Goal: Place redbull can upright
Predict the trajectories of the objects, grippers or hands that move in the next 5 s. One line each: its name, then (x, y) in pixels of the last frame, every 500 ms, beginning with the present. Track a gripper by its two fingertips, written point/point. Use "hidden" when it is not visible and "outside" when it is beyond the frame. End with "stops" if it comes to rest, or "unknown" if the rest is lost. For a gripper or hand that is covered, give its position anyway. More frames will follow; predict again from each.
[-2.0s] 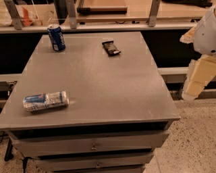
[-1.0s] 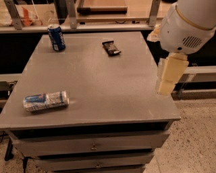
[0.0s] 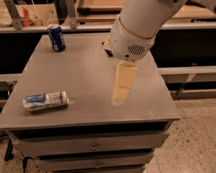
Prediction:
silver and blue Red Bull can: (46, 101) (46, 101) (46, 101) (46, 101) (46, 101) (46, 101) (46, 101) (46, 101) (46, 101) (45, 100) (43, 93)
robot gripper with yellow fingers: (117, 103)/(104, 47) (98, 104)/(88, 49) (76, 107)/(72, 54) (61, 110)/(61, 61) (50, 114)/(52, 64) (42, 116)/(46, 67) (41, 119)/(44, 70) (43, 119)/(46, 76) (45, 116)/(46, 83) (46, 110)/(46, 90) (46, 102)/(45, 86)

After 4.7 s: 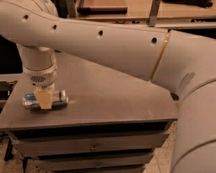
silver and blue Red Bull can: (45, 100) (43, 90) (40, 80) (40, 72) (45, 67) (47, 65) (47, 65) (47, 66) (47, 68) (47, 71) (49, 74)
robot gripper with yellow fingers: (47, 108)/(46, 93) (45, 98)/(45, 83) (43, 89)/(44, 74) (43, 80)/(45, 66) (46, 76)/(48, 62) (47, 74)/(50, 59) (47, 74)/(51, 59) (46, 74)/(51, 60) (45, 77)/(51, 63) (45, 80)/(51, 66) (47, 83)/(52, 69)

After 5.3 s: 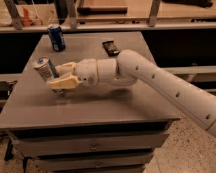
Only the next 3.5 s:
silver and blue Red Bull can: (49, 75) (50, 76) (52, 77) (52, 76) (57, 75) (62, 75) (59, 75) (59, 75)
robot gripper with yellow fingers: (48, 84)/(53, 70) (49, 85)/(55, 70) (50, 85)/(56, 71) (50, 85)/(56, 71) (52, 90)/(59, 65) (55, 95)/(63, 59) (58, 98)/(66, 58) (62, 95)/(70, 55)

